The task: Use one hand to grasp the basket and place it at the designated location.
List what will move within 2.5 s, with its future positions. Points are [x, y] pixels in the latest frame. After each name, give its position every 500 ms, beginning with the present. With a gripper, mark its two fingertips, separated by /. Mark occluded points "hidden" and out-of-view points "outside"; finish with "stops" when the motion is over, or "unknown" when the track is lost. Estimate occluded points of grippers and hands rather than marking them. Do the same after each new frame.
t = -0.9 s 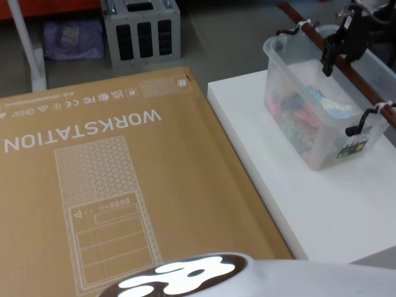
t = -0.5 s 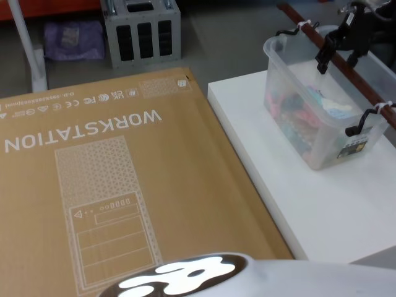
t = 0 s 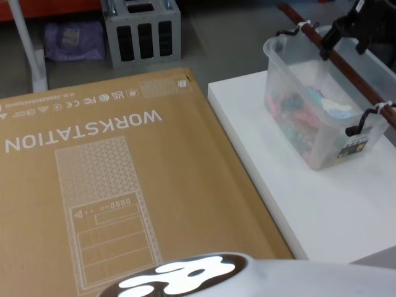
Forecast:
black robot gripper: [324, 58]/[360, 53] [329, 40]/[366, 34] [332, 29]/[370, 23] [334, 22]/[372, 16] stops

